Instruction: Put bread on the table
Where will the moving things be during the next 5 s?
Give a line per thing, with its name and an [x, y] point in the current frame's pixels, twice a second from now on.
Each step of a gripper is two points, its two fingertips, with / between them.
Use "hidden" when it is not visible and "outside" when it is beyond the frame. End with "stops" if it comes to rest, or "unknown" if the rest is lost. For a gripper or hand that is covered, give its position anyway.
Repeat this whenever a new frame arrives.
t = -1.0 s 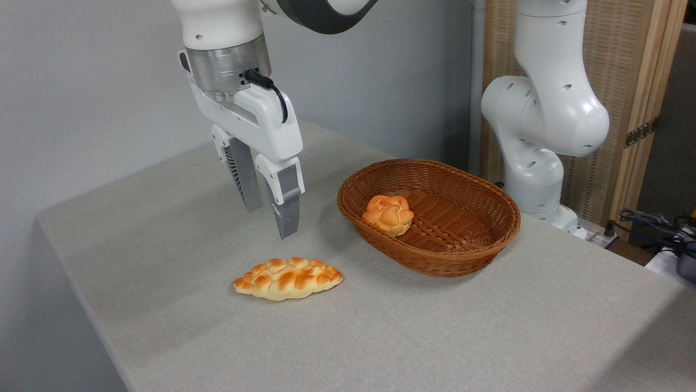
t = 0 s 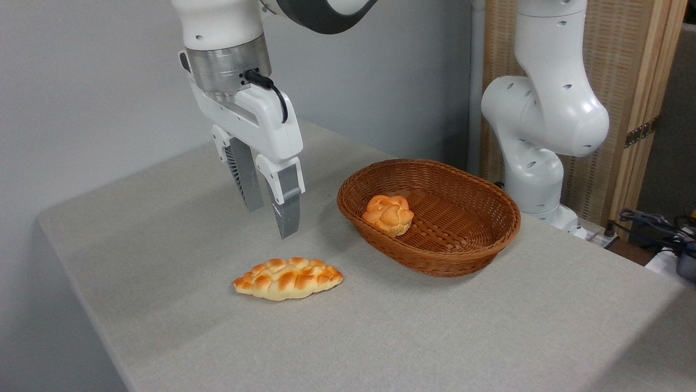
round orange bread roll: [388, 216] [388, 216] [388, 216] [388, 216] [388, 216] [387, 216] [385, 215] [385, 213] [366, 207] [347, 201] [341, 261]
robot gripper: [253, 210]/[287, 236] [253, 209]/[287, 235] [289, 193]/[320, 216] [333, 191]/[360, 211] [374, 201]/[399, 219] [380, 210]/[401, 228] [382, 212]/[398, 225] [381, 211]/[397, 224] [363, 203]/[378, 217] [345, 195]/[358, 210] [331, 232]/[352, 258]

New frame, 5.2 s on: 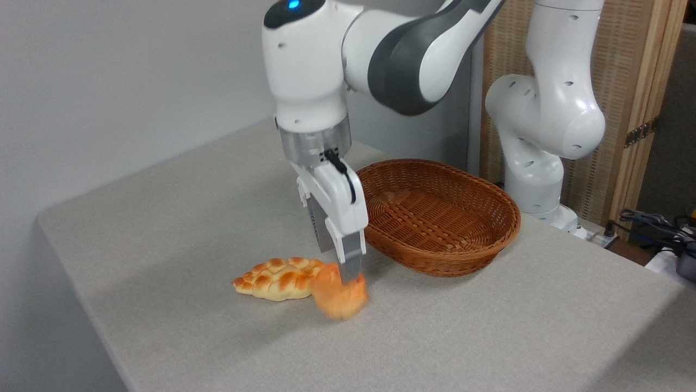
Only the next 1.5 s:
round orange bread roll: [339, 292] [331, 305] stops
robot gripper: [326, 252]/[351, 283] [316, 254]/[340, 284] [280, 229]/[309, 260] [258, 211]/[294, 240]

